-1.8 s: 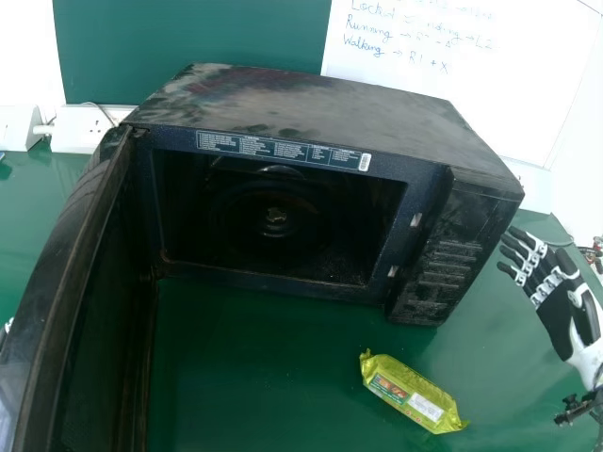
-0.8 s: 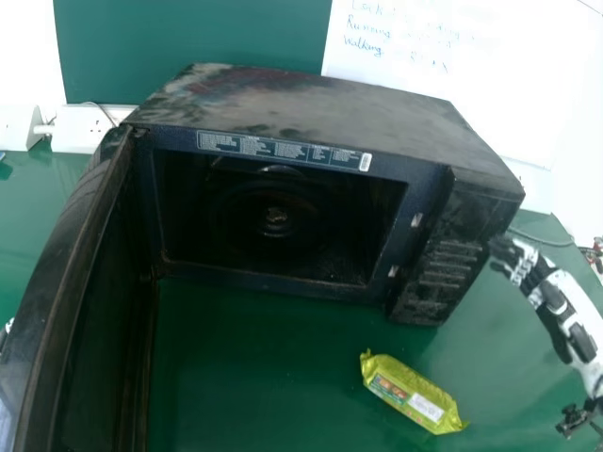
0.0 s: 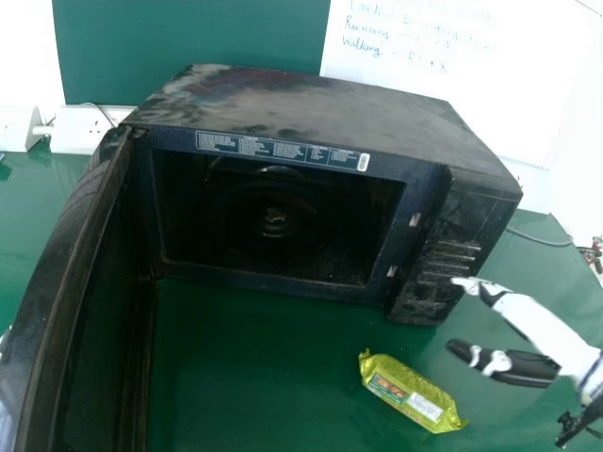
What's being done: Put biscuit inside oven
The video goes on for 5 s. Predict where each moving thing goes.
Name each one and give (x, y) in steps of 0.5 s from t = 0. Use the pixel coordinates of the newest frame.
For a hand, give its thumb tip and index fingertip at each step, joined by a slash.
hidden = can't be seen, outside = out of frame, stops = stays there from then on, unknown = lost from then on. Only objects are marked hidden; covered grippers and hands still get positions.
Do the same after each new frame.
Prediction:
left robot hand: (0, 386)/(28, 315) (0, 386)/(28, 315) (0, 386)/(28, 316) (0, 386)/(28, 316) (0, 386)/(28, 316) (0, 386)/(29, 315) (0, 384)/(30, 312) (0, 384)/(30, 312) (0, 383)/(31, 310) (0, 381)/(32, 308) (0, 370)/(24, 298)
right robot hand: (449, 345)/(439, 282) (424, 364)/(420, 302) (393, 391)/(397, 331) (380, 406)/(391, 347) (384, 408)/(395, 353) (389, 410)/(401, 357) (393, 408)/(409, 356) (391, 408)/(409, 358) (385, 411)/(403, 363) (385, 408)/(404, 361) (387, 400)/(403, 357)

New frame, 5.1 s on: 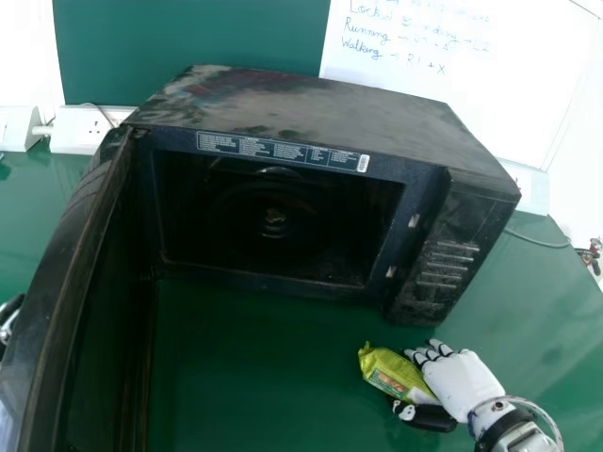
yellow-green biscuit packet: (407, 385) (410, 371) (390, 370) (371, 362) (349, 346) (319, 327) (297, 308) (287, 287) (286, 260) (286, 234) (286, 219)
left robot hand: (0, 367)/(23, 296) (0, 353)/(9, 283) (0, 353)/(10, 284) (0, 353)/(11, 284) (0, 353)/(13, 282) (0, 356)/(17, 285) (0, 358)/(19, 288) stops
right robot hand: (387, 398)/(402, 356) (387, 384)/(411, 352) (367, 385)/(392, 351) (347, 380)/(374, 342) (325, 366)/(352, 325) (294, 349)/(322, 304) (272, 331)/(300, 285) (263, 311)/(291, 266) (262, 282)/(292, 242) (262, 253)/(293, 218) (263, 237)/(294, 206)

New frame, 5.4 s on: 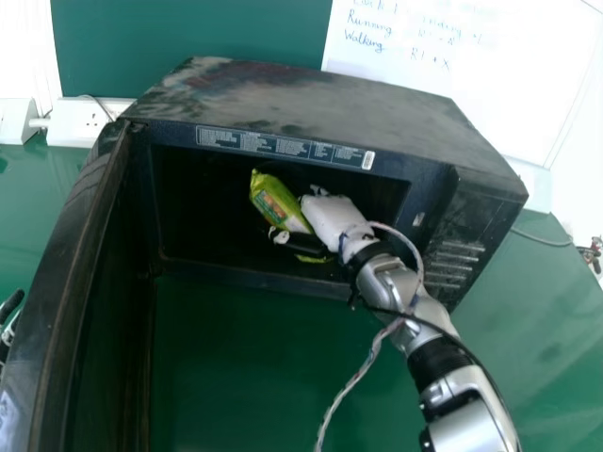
yellow-green biscuit packet: (287, 213) (292, 207) (299, 206) (302, 208) (305, 211) (305, 211) (305, 219) (305, 223) (308, 224) (321, 227) (329, 230)
black microwave oven door: (85, 334) (85, 334) (85, 334) (85, 334) (85, 334) (85, 334) (86, 334) (87, 333) (89, 333) (101, 331) (111, 331)
left robot hand: (0, 363)/(22, 293) (0, 363)/(21, 295) (0, 363)/(21, 295) (0, 365)/(24, 298) (0, 369)/(27, 302) (0, 367)/(20, 299) (0, 371)/(27, 299) (0, 372)/(31, 299) stops
right robot hand: (265, 231)/(295, 202) (267, 223)/(300, 199) (274, 220)/(307, 199) (279, 220)/(311, 200) (282, 223)/(314, 203) (282, 222)/(314, 202) (276, 222)/(308, 195) (272, 213)/(306, 184) (276, 196)/(310, 167) (293, 191)/(325, 161) (312, 212)/(335, 168)

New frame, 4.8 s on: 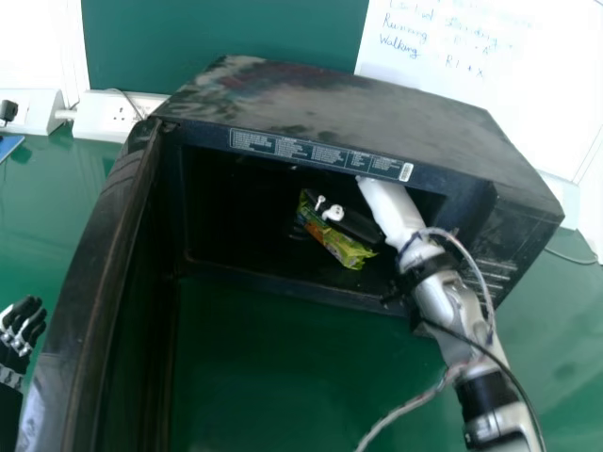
yellow-green biscuit packet: (333, 231) (325, 229) (321, 227) stops
black microwave oven door: (112, 330) (109, 331) (102, 332) (97, 333) (97, 333) (97, 333) (97, 333) (99, 336) (131, 342) (183, 341) (229, 328)
left robot hand: (0, 377)/(35, 299) (0, 377)/(36, 298) (0, 377)/(36, 297) (0, 377)/(36, 295) (0, 377)/(36, 294) (0, 381)/(38, 295) (0, 389)/(41, 296) (0, 421)/(55, 319) (13, 420)/(98, 330) (50, 433)/(143, 337) (99, 431)/(187, 331)
right robot hand: (306, 192)/(337, 162) (327, 235)/(343, 185) (368, 256)/(372, 212) (430, 259)/(405, 228) (490, 251)/(432, 243) (520, 241)/(461, 240) (548, 239)/(489, 237) (553, 237)/(495, 236) (550, 239)/(495, 236) (547, 240)/(494, 236) (550, 237)/(493, 236)

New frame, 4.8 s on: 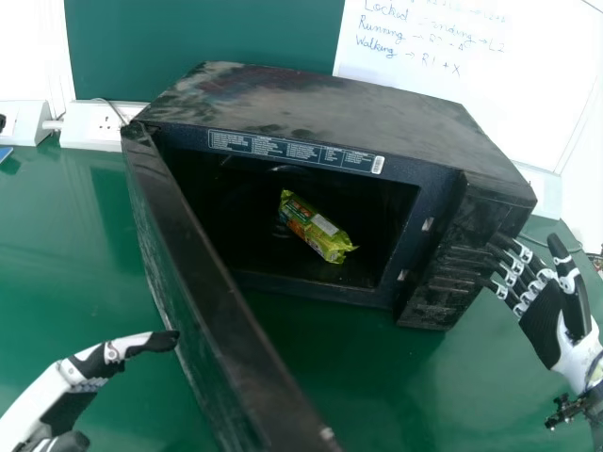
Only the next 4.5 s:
black microwave oven door: (220, 335) (241, 318) (261, 300) (281, 281) (291, 262) (296, 245) (296, 238) (295, 228) stops
left robot hand: (87, 440)/(177, 336) (119, 419)/(202, 324) (151, 398)/(227, 311) (182, 375)/(253, 296) (214, 350)/(274, 285) (257, 320)/(311, 278) (279, 300)/(328, 268) (295, 276)/(331, 257) (303, 271)/(332, 256) (259, 304)/(303, 270)
right robot hand: (552, 236)/(494, 235) (548, 237)/(493, 236) (543, 238)/(492, 236) (541, 238)/(490, 236) (539, 242)/(490, 238) (539, 244)/(488, 239) (542, 242)/(489, 238) (548, 242)/(489, 238) stops

